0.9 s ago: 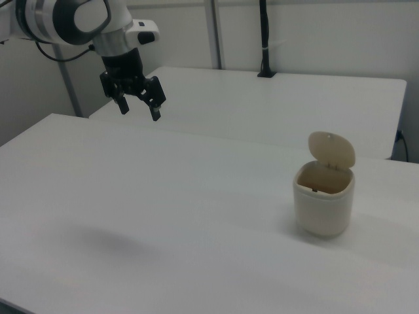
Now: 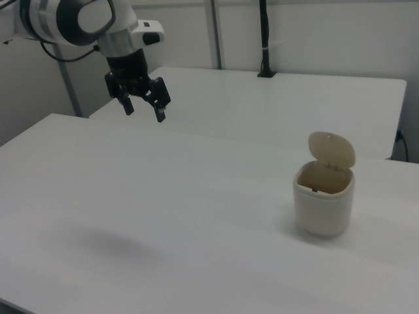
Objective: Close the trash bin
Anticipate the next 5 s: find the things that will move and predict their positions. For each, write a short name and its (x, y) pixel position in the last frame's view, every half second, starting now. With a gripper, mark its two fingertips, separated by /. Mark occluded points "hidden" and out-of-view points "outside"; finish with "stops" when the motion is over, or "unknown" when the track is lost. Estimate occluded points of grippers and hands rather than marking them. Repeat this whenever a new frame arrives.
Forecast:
cream trash bin lid: (332, 150) (332, 150) (332, 150) (332, 150) (332, 151) (329, 156) (326, 162) (324, 170) (321, 179) stops
gripper: (161, 120)/(132, 114) (189, 115)/(162, 108) (262, 99)/(244, 83) (304, 97)/(300, 81) (323, 114)/(323, 114) (331, 132)/(331, 131) (329, 145)/(329, 145) (324, 166)/(324, 166) (318, 176)/(318, 176) (317, 178)/(317, 178) (316, 171)/(316, 170)

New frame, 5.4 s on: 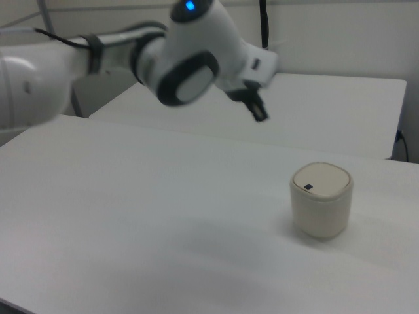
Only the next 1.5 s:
gripper: (269, 121)/(268, 118) (157, 110)/(144, 90) (148, 121)/(126, 110) (161, 122)/(134, 117)

